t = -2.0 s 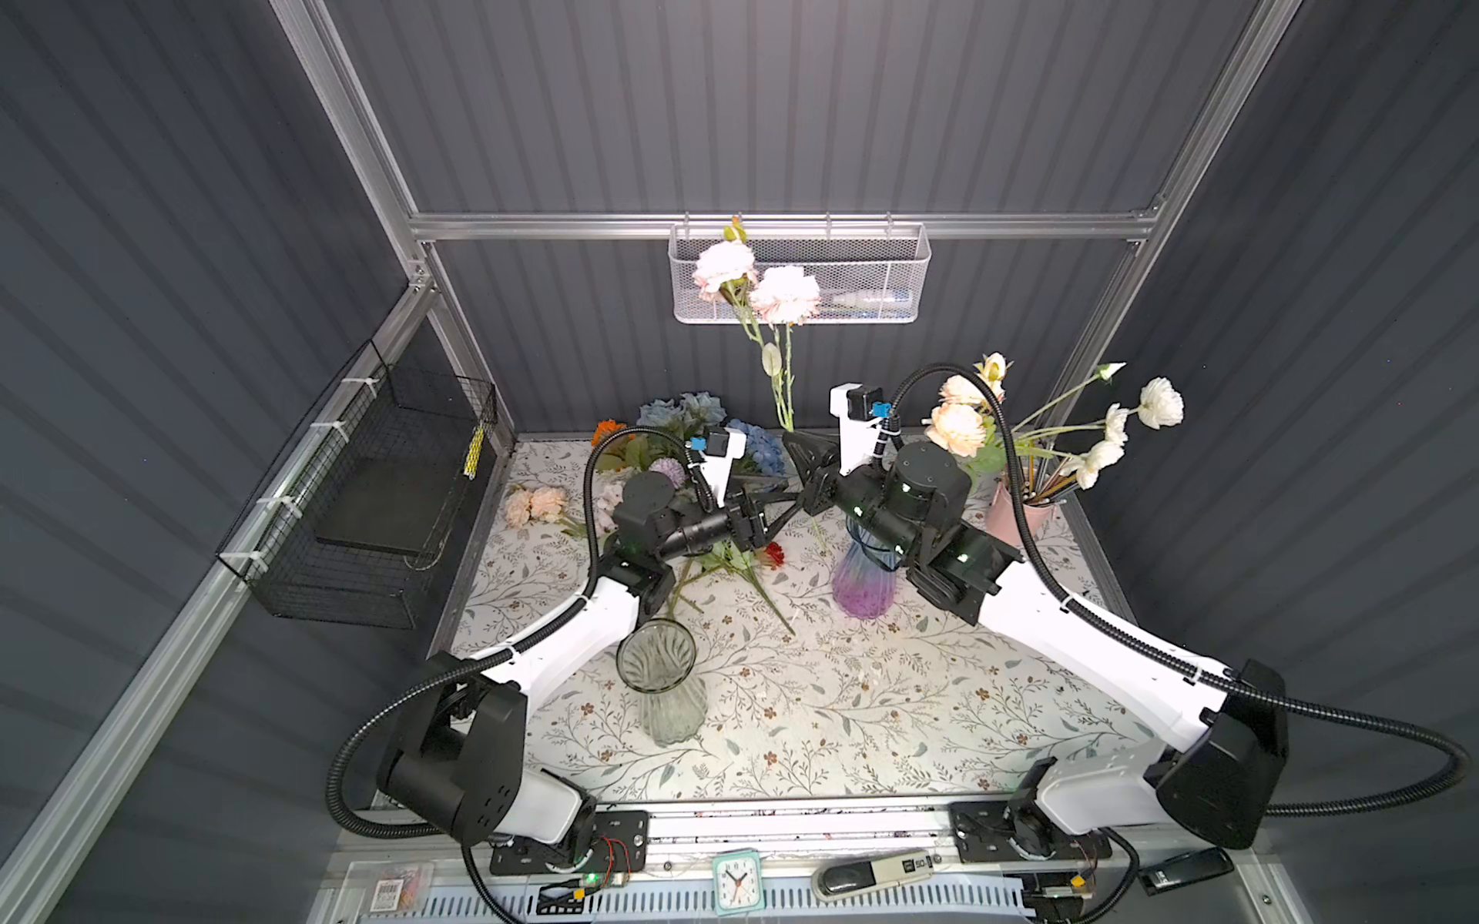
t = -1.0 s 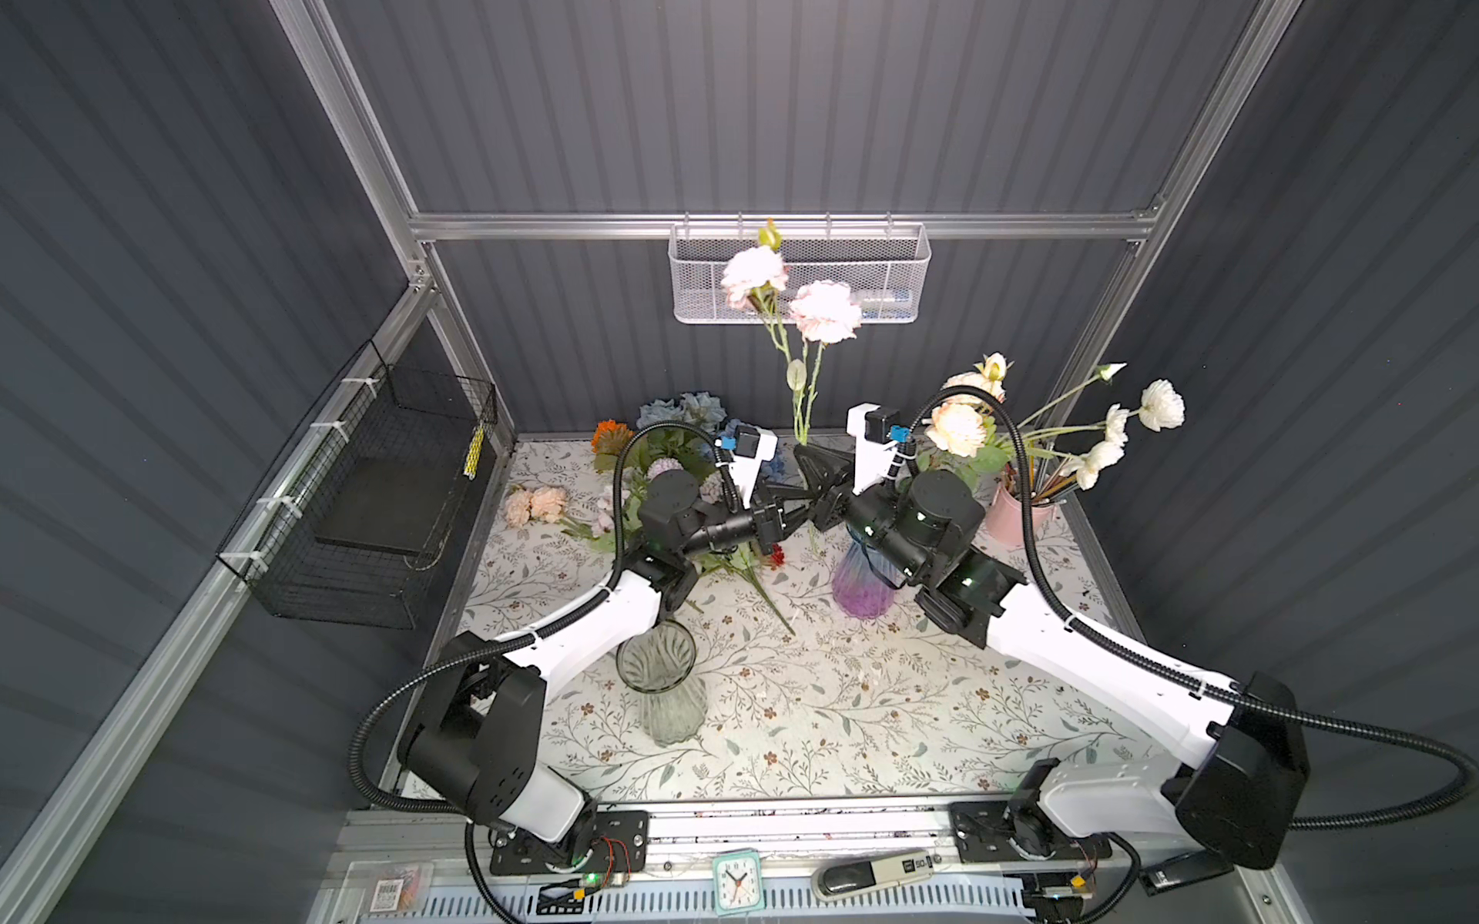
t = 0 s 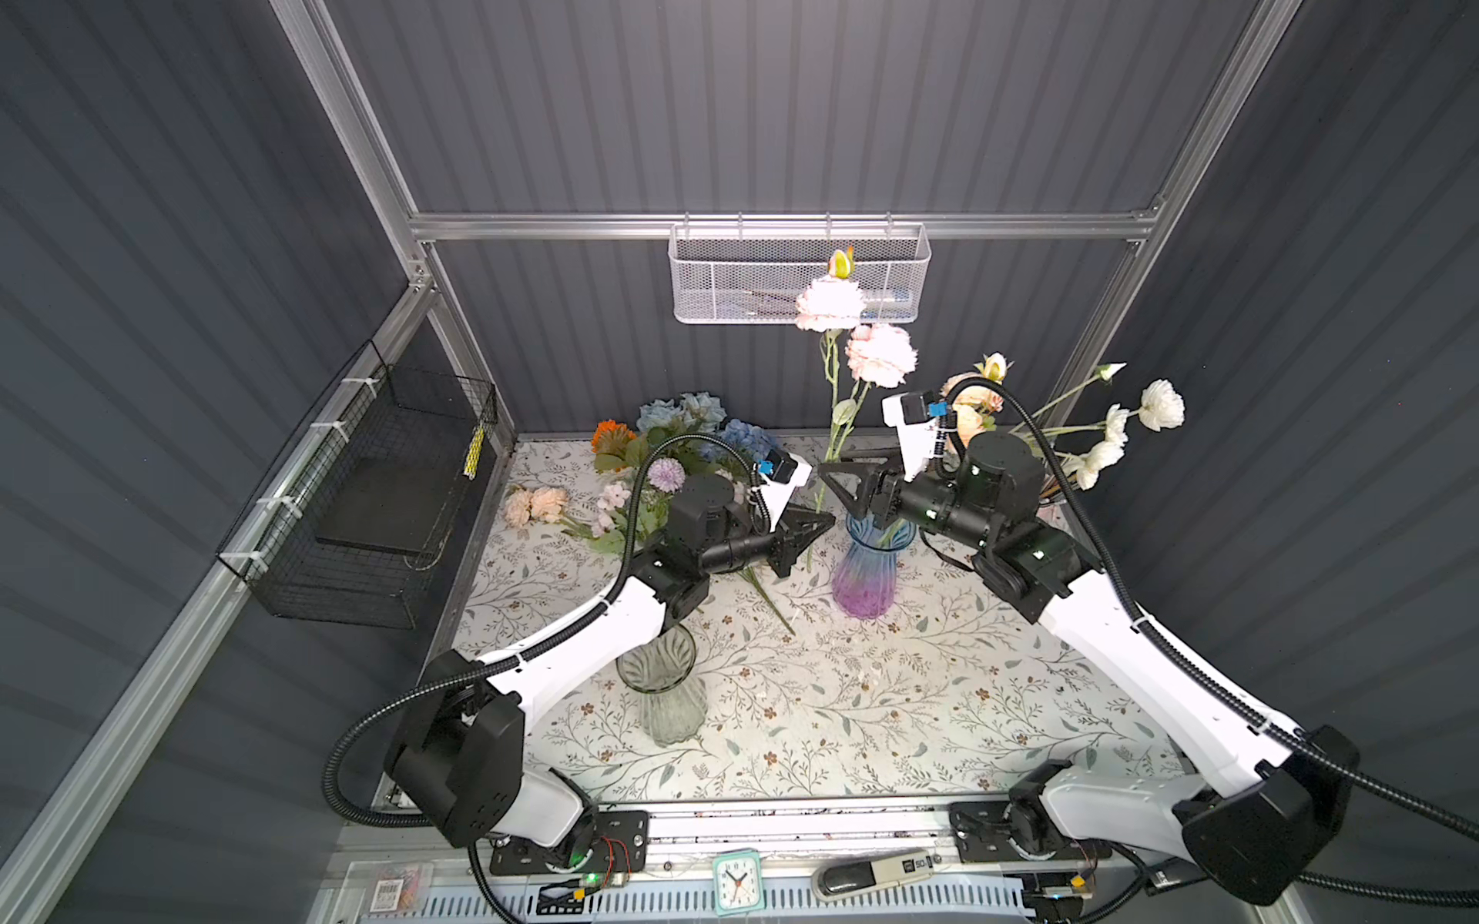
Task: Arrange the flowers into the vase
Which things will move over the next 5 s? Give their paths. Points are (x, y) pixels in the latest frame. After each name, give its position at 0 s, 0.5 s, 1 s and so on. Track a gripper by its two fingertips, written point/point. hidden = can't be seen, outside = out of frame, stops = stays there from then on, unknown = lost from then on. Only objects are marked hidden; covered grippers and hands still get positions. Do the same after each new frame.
pink peony stem: (853, 383) (869, 388) (924, 374) (945, 367) (889, 414) (848, 455) (841, 478) stops
peach peony stem: (578, 531) (578, 531) (578, 531) (578, 531) (578, 531) (578, 531) (578, 531) (578, 531) (578, 531) (578, 536) (567, 564)
robot's left gripper: (833, 519)/(835, 521) (836, 526)/(839, 529) (813, 496)/(854, 535) (761, 478)/(809, 496) (722, 476)/(776, 483) (685, 468)/(742, 466) (619, 486)/(668, 464) (569, 525)/(616, 494) (548, 536)/(587, 511) (555, 531)/(582, 512) (540, 565)/(551, 559)
robot's right gripper: (819, 469)/(841, 457) (828, 467)/(831, 466) (872, 457)/(875, 456) (911, 429)/(915, 427) (871, 494)/(874, 493) (862, 513)/(888, 506) (888, 519)/(923, 508) (858, 501)/(892, 481) (854, 487)/(892, 463) stops

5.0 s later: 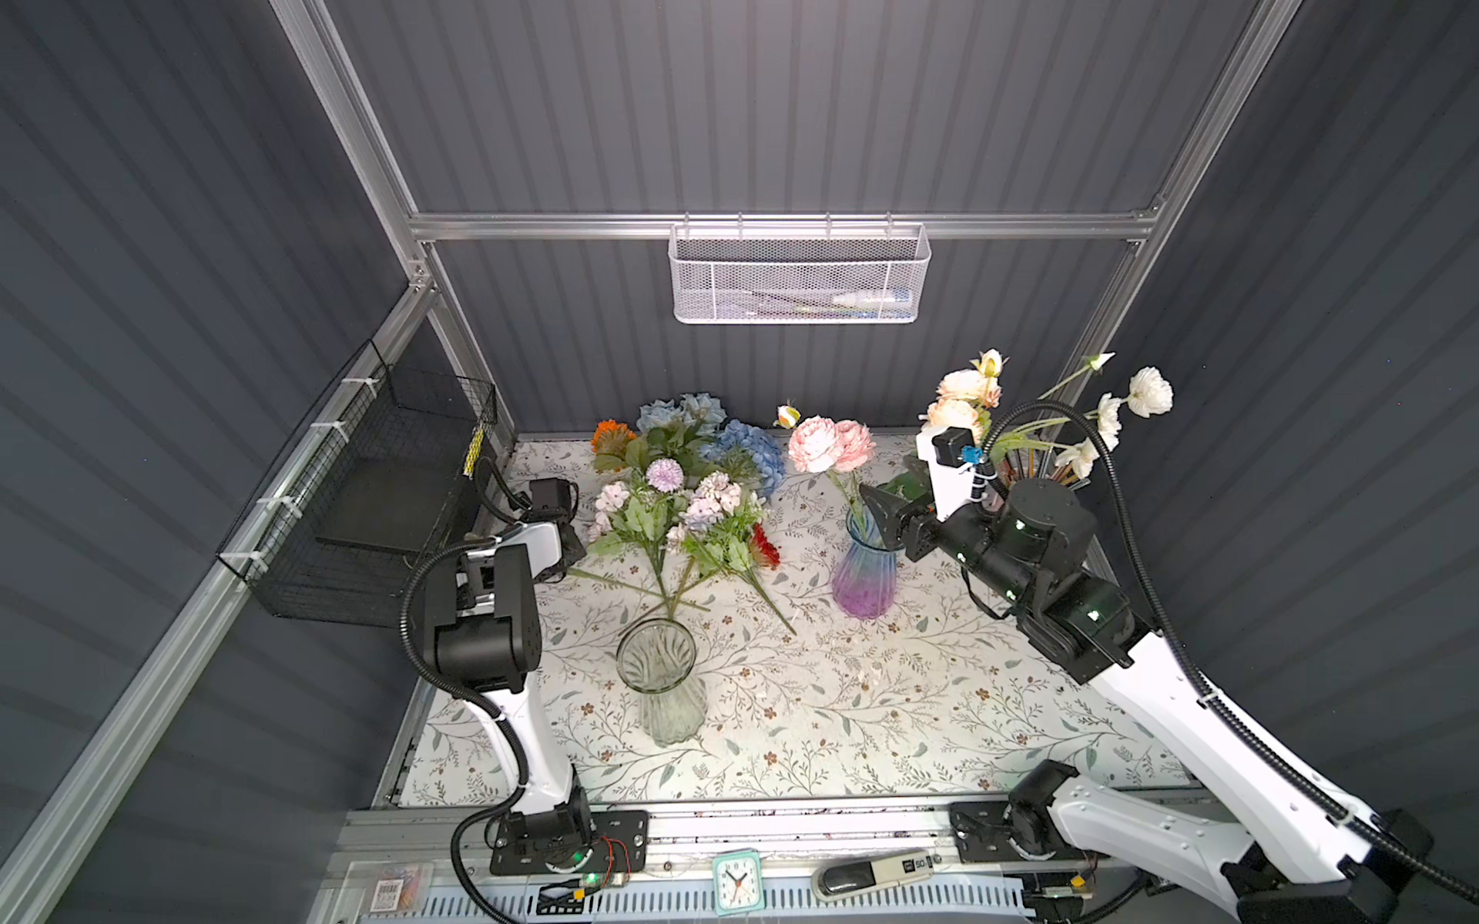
peach peony stem: (566, 566) (566, 566) (566, 566) (566, 566) (566, 566) (570, 568) (582, 500) (607, 414) (648, 344) (721, 334) (800, 361)
robot's left gripper: (539, 565)/(549, 559) (536, 555)/(569, 544) (553, 575)/(574, 553) (562, 568)/(575, 545) (569, 571)/(578, 555) (570, 571)/(571, 569) (592, 513)/(594, 511) (628, 433)/(630, 432) (651, 368)/(653, 367) (751, 388)/(753, 389) (818, 425)/(819, 427)
robot's right gripper: (860, 487)/(904, 460) (864, 486)/(910, 459) (868, 493)/(913, 466) (872, 494)/(919, 467) (874, 493)/(924, 465) (874, 492)/(927, 464) (865, 493)/(918, 467) (867, 482)/(920, 456) (867, 469)/(913, 438) (816, 490)/(839, 460) (804, 480)/(815, 467)

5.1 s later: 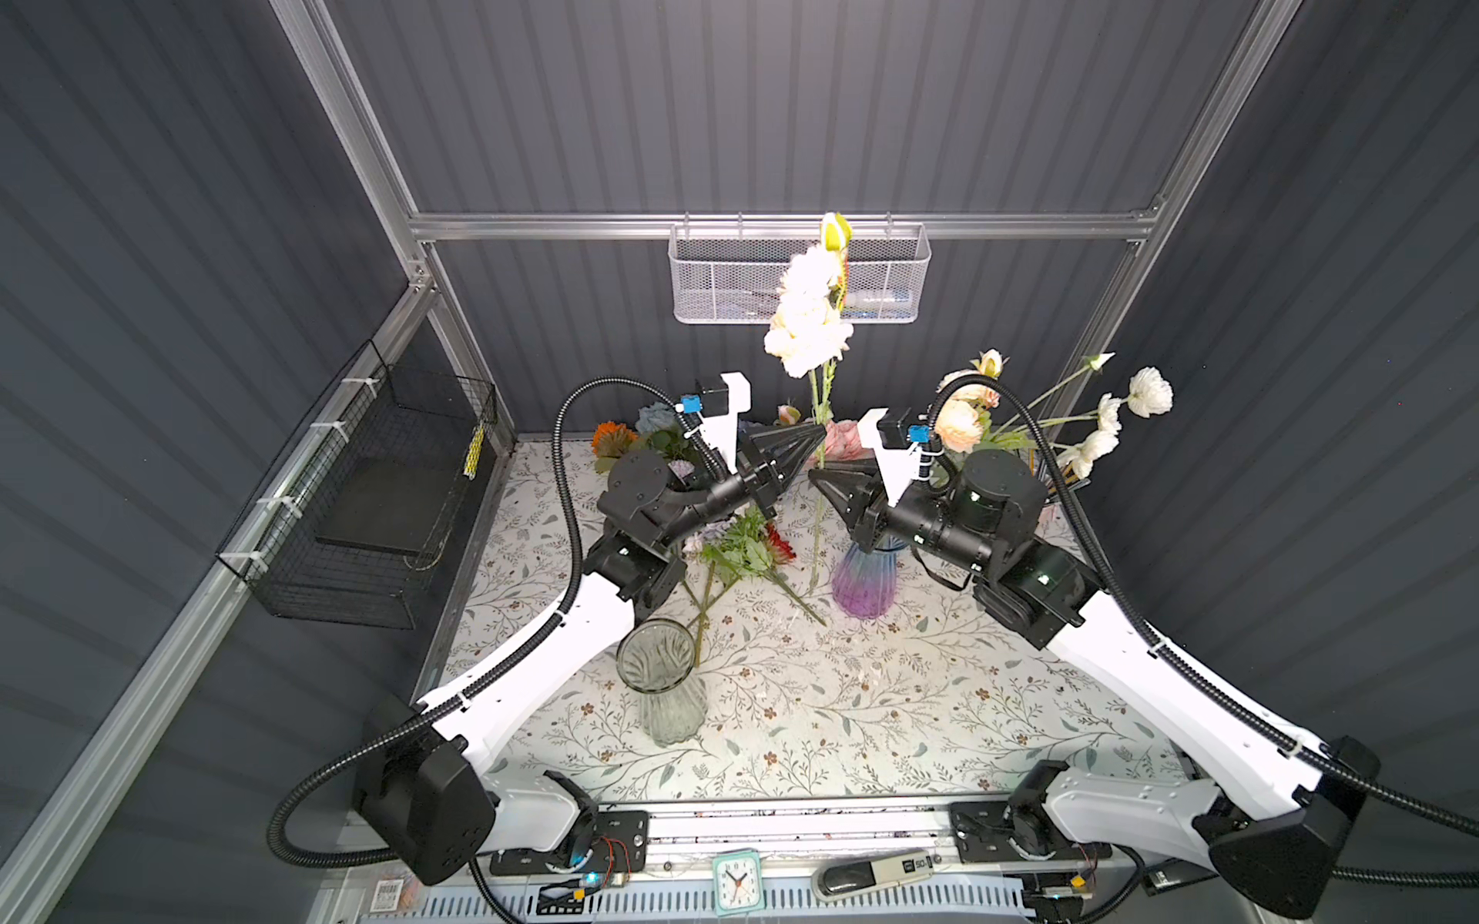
peach peony stem: (811, 365) (836, 371) (898, 356) (915, 346) (850, 393) (868, 418) (894, 435) stops
robot's left gripper: (821, 427)/(822, 428) (810, 407)/(845, 449) (740, 423)/(790, 441) (701, 438)/(752, 440) (698, 444)/(749, 446) (692, 444)/(745, 445) (643, 439)/(693, 430) (607, 462)/(647, 438) (603, 489)/(641, 461) (601, 495)/(644, 471) (602, 497)/(645, 474)
robot's right gripper: (807, 475)/(814, 468) (818, 472)/(821, 470) (895, 463)/(898, 461) (908, 416)/(912, 414) (863, 460)/(866, 458) (864, 490)/(867, 489) (860, 508)/(888, 496) (827, 531)/(856, 508) (748, 596)/(771, 572) (767, 604)/(790, 582) (774, 596)/(785, 586)

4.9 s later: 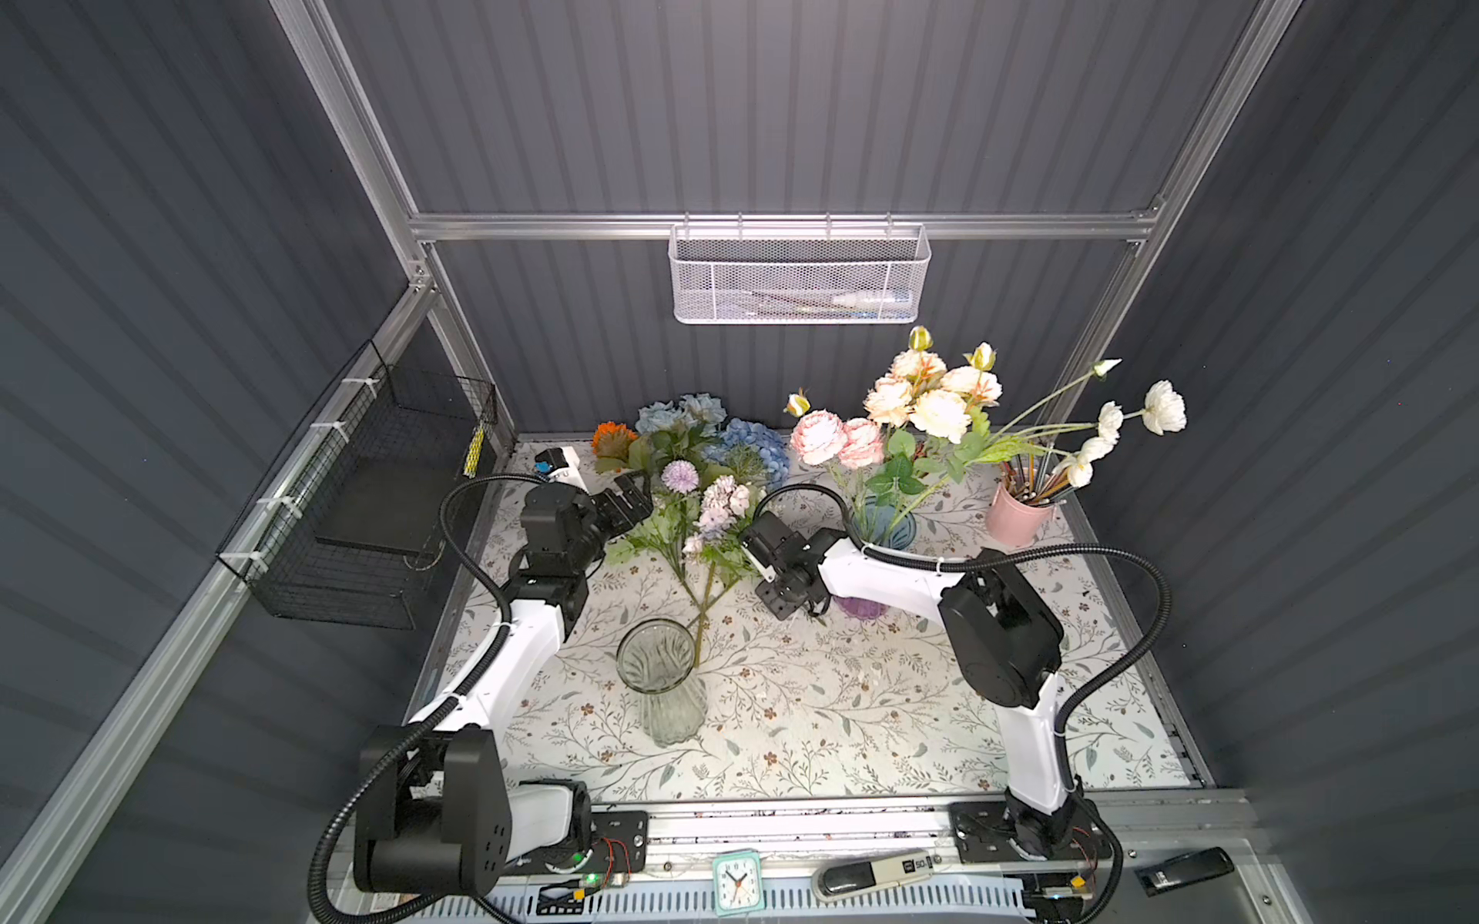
lilac and white flower bunch: (742, 534) (738, 537) (737, 538) (737, 538) (735, 538) (740, 485) (746, 419) (795, 390) (894, 404) (883, 425) (877, 450)
robot's left gripper: (601, 496)/(645, 474) (601, 497)/(645, 474) (601, 497)/(645, 474) (601, 497)/(645, 474) (601, 497)/(645, 474) (586, 493)/(631, 468) (583, 485)/(629, 462) (680, 462)/(727, 467) (775, 469)/(816, 493) (794, 458)/(828, 479) (798, 454)/(831, 474)
robot's right gripper: (774, 599)/(791, 584) (778, 592)/(779, 590) (760, 604)/(769, 598) (771, 606)/(791, 591) (773, 597)/(777, 593) (764, 564)/(767, 562) (756, 516)/(759, 514) (802, 487)/(805, 484) (883, 479)/(886, 478) (873, 485)/(876, 483) (869, 506)/(881, 502)

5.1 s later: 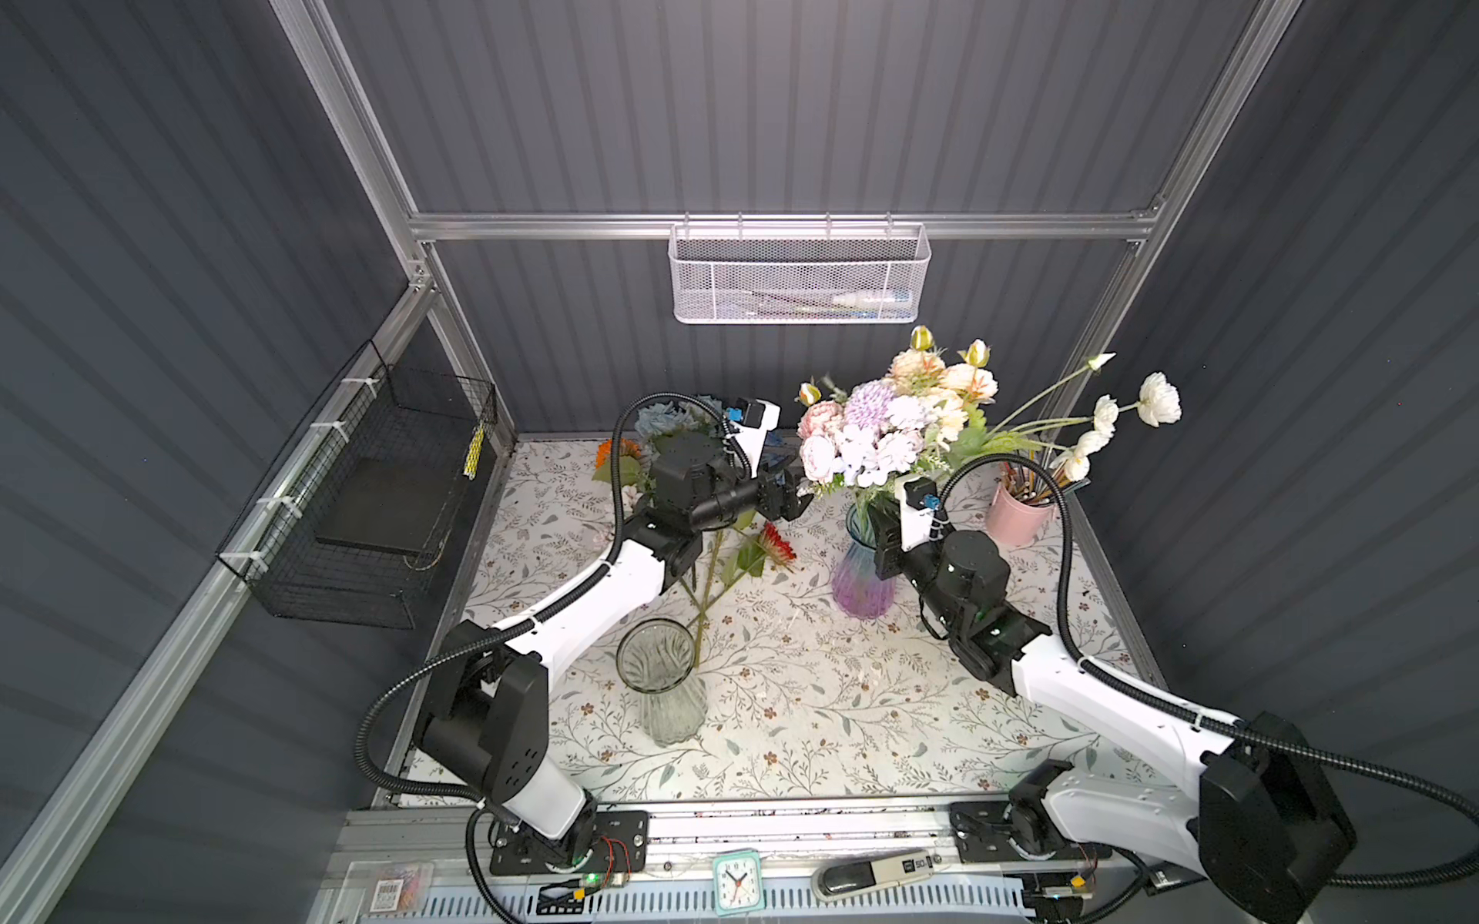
lilac and white flower bunch: (876, 455) (879, 460) (883, 483) (883, 522) stops
robot's left gripper: (799, 453)/(832, 473) (807, 453)/(839, 473) (794, 482)/(832, 500) (761, 488)/(810, 506) (686, 472)/(736, 472) (646, 504)/(695, 491) (569, 518)/(618, 490) (574, 516)/(623, 490) (597, 515)/(644, 494) stops
robot's right gripper: (867, 507)/(883, 502) (861, 517)/(904, 502) (882, 549)/(932, 532) (892, 562)/(942, 546) (942, 522)/(996, 503) (814, 456)/(854, 434) (703, 504)/(725, 493) (695, 564)/(715, 556) (700, 588)/(725, 582) (705, 573)/(724, 574) (724, 570)/(741, 570)

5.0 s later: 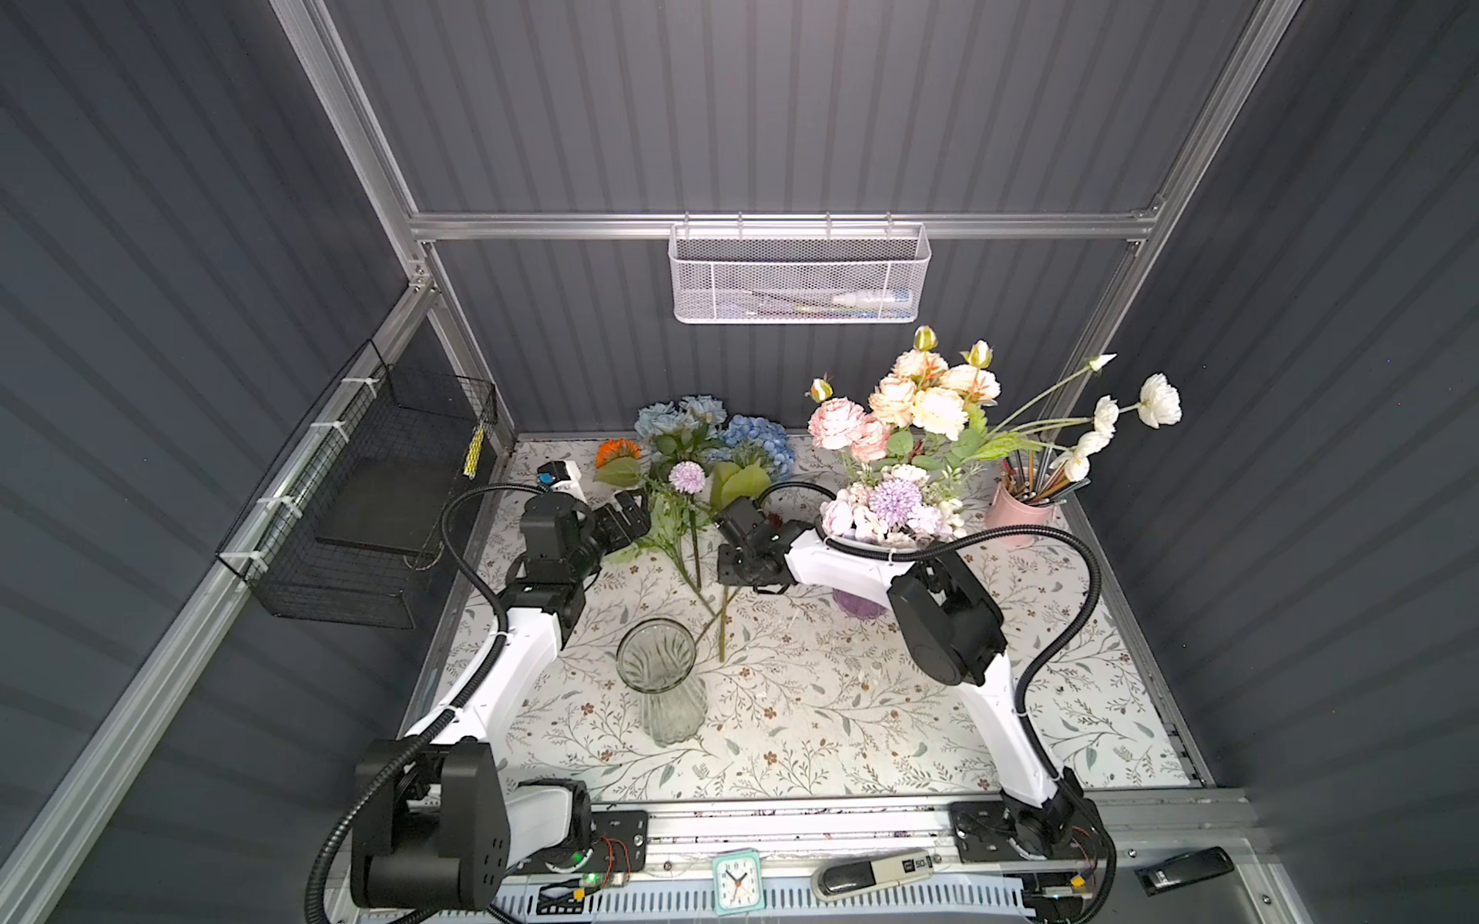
pink peony stem: (855, 464) (862, 466) (869, 469) (867, 467) (872, 465) (900, 468) (889, 465) (878, 461) stops
lilac and white flower bunch: (892, 515) (905, 509) (904, 511) (899, 513) (903, 512) (934, 511) (912, 509) (902, 510) (900, 512) stops
blue hydrangea with large leaves: (746, 504) (760, 497) (760, 497) (760, 497) (752, 488) (739, 455) (707, 437) (684, 414) (676, 399) (654, 357) (663, 342)
red flower stem: (753, 571) (783, 566) stops
robot's left gripper: (597, 514)/(644, 493) (597, 514)/(644, 493) (597, 513)/(644, 493) (596, 513)/(643, 492) (595, 511)/(643, 490) (595, 508)/(642, 488) (629, 491)/(663, 479) (702, 484)/(716, 482) (709, 479)/(712, 478) (689, 437)/(692, 437) (718, 435)/(722, 436)
robot's right gripper: (724, 570)/(741, 570) (751, 556)/(778, 554) (746, 566)/(771, 563) (751, 581)/(773, 579) (760, 580)/(763, 580) (749, 546)/(752, 546) (727, 536)/(730, 536) (706, 532)/(709, 531) (704, 537)/(715, 532) (749, 544)/(786, 527) (840, 655)/(890, 641)

